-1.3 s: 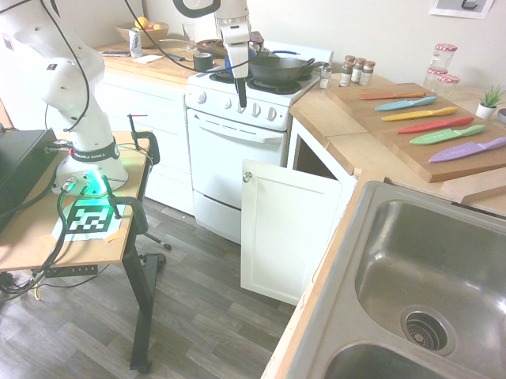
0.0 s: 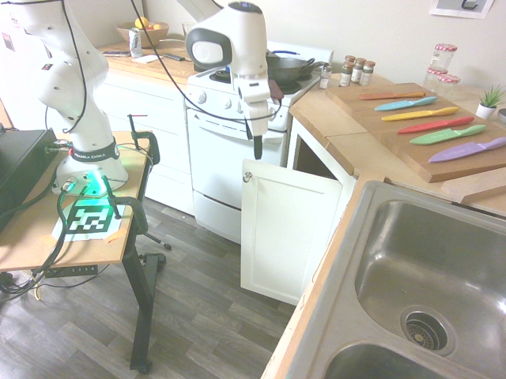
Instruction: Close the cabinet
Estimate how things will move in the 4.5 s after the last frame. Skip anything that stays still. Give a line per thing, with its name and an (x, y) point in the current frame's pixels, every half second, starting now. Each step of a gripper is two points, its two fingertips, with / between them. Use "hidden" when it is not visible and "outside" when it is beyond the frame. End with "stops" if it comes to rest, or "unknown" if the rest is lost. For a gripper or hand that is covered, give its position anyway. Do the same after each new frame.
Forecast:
white cabinet door: (286, 234) (286, 234) (286, 234) (286, 234) (286, 234) (286, 234) (287, 233) (288, 231) (296, 225) (303, 220)
gripper: (257, 154)/(252, 139) (263, 180)/(257, 164) (275, 189)/(268, 173) (277, 194)/(270, 178) (276, 190)/(271, 180) (274, 186)/(273, 183) (274, 182)/(274, 182) (270, 174)/(270, 174) (270, 157)/(270, 157) (281, 143)/(281, 143)

